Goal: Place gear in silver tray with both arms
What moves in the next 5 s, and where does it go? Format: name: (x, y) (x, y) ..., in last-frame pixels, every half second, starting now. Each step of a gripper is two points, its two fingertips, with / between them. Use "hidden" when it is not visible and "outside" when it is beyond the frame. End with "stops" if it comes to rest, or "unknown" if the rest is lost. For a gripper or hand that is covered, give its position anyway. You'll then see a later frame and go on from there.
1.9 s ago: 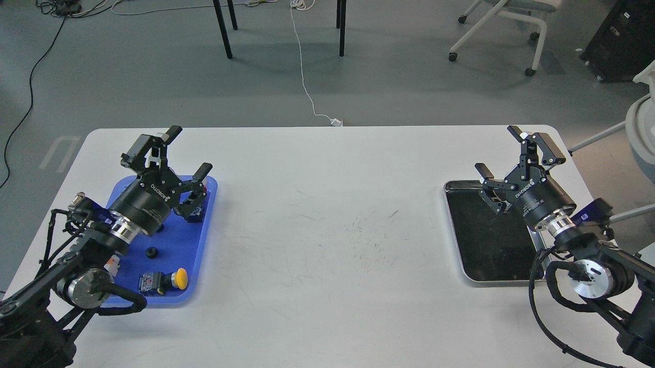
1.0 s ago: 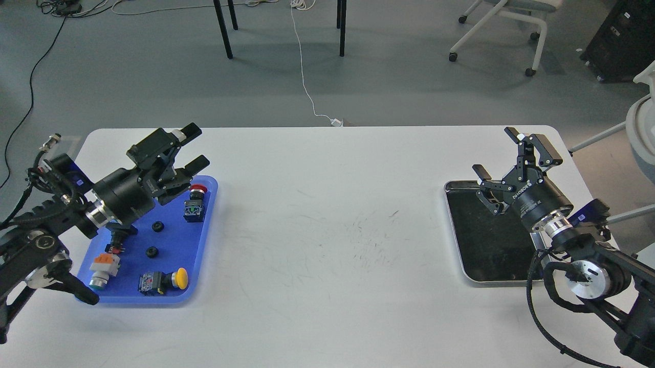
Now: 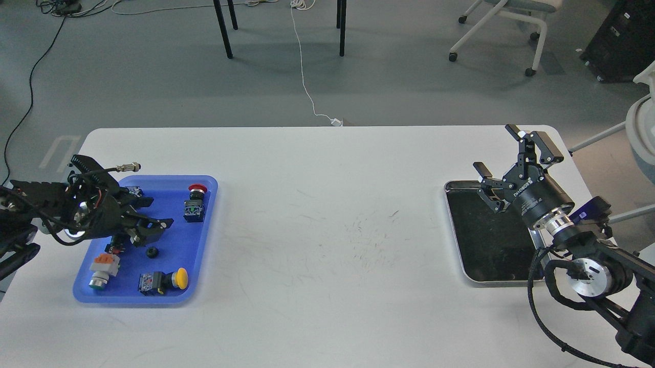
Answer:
small black gear: (158, 226) (158, 226) (204, 204) (250, 182) (313, 191) (344, 218) (355, 237) (356, 243) stops
robot's left gripper: (171, 222)/(152, 204) (170, 230)/(158, 219) (163, 230)/(160, 227) (217, 151)/(213, 146) (335, 198)/(333, 193) (380, 231)/(378, 226) (362, 232)/(360, 226) (365, 254)/(356, 231) (386, 230)/(365, 200) (214, 104)/(223, 137) (152, 79)/(183, 115)
robot's right gripper: (508, 126)/(478, 160) (509, 127)/(479, 161) (509, 126)/(479, 160) (511, 108)/(479, 143) (514, 36)/(481, 79) (474, 7)/(451, 54) (474, 13)/(451, 60) (474, 21)/(452, 66) (488, 31)/(467, 75) (413, 154)/(431, 168) (359, 236)/(381, 209)

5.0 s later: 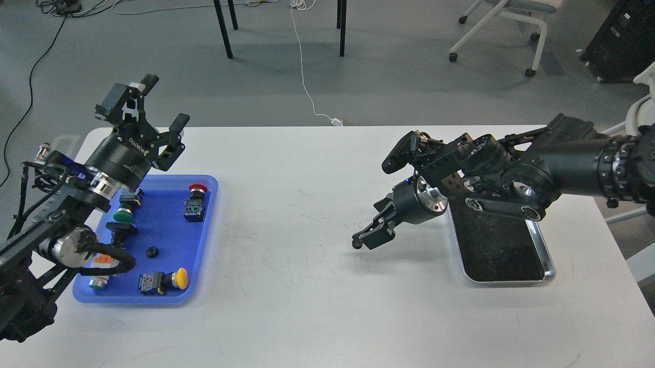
small black gear: (356, 243) (356, 243) (356, 243) (356, 242) (385, 210) (482, 209) (494, 215) (492, 217) hidden (492, 217) (492, 217)
robot's left gripper: (152, 79)/(183, 115) (159, 81)/(190, 117) (160, 81)/(191, 117) (161, 84)/(193, 120) (167, 86)/(198, 121) (181, 89)/(212, 124) (182, 88)/(213, 123) (176, 88)/(206, 123) (244, 175)/(229, 183) (175, 242)/(156, 222) (173, 251)/(159, 238)
robot's right gripper: (359, 237)/(380, 210) (348, 260)/(360, 235) (353, 255)/(359, 241) (353, 252)/(356, 244) (374, 215)/(379, 207) (486, 211)/(493, 205) (490, 219)/(500, 209) (469, 197)/(496, 177) (444, 130)/(452, 156) (458, 130)/(454, 162) (457, 130)/(453, 161)

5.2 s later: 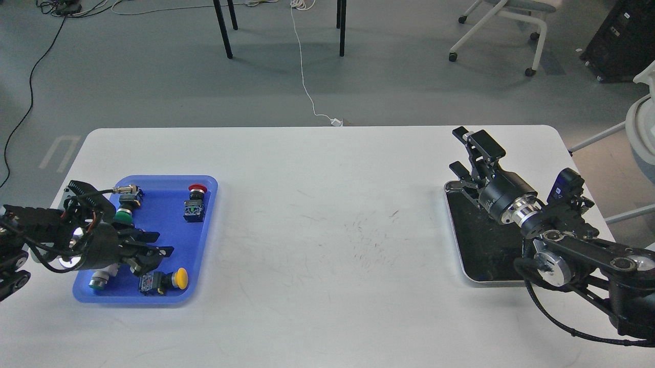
small black gear: hidden (152, 251) (152, 251) (175, 241) (280, 205) (359, 247) (378, 258) (370, 252) (364, 248) stops
robot's left gripper: (172, 251)/(158, 239) (163, 258)/(150, 247) (154, 255)/(149, 252) (176, 227)/(172, 223) (290, 205)/(287, 199) (392, 259)/(390, 253) (382, 258)/(378, 248) (372, 264)/(365, 246) (377, 260)/(364, 223) (311, 160)/(287, 159) (197, 70)/(218, 108)
robot's right gripper: (456, 130)/(453, 161) (456, 130)/(452, 162) (456, 131)/(452, 162) (459, 128)/(454, 159) (481, 50)/(463, 90) (465, 7)/(446, 52) (463, 16)/(445, 60) (466, 19)/(448, 62) (477, 22)/(459, 65) (450, 104)/(459, 130) (410, 198)/(434, 177)

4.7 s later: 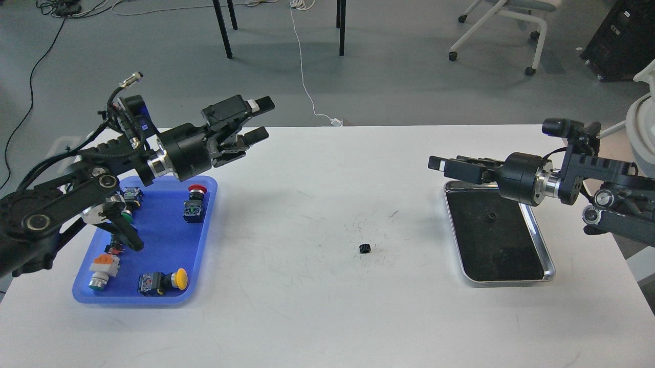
small black gear: (364, 248) (364, 248) (364, 248) (364, 248) (364, 246) (378, 217) (427, 208) (493, 225) (513, 232) stops
robot's left gripper: (261, 96)/(261, 127) (189, 74)/(212, 112) (188, 79)/(211, 117) (190, 80)/(213, 117) (189, 87)/(211, 124) (190, 87)/(213, 124) (193, 88)/(216, 125) (198, 90)/(220, 127) (203, 91)/(224, 128) (203, 90)/(226, 127) (193, 99)/(219, 133)
robot's right gripper: (430, 165)/(455, 163) (375, 228)/(393, 198) (367, 257)/(377, 227) (364, 255)/(369, 240) (361, 253)/(363, 247) (365, 236)/(366, 234) (461, 192)/(462, 190) (513, 234)/(517, 230) (502, 240)/(524, 214) (447, 141)/(470, 149) (477, 85)/(459, 123)

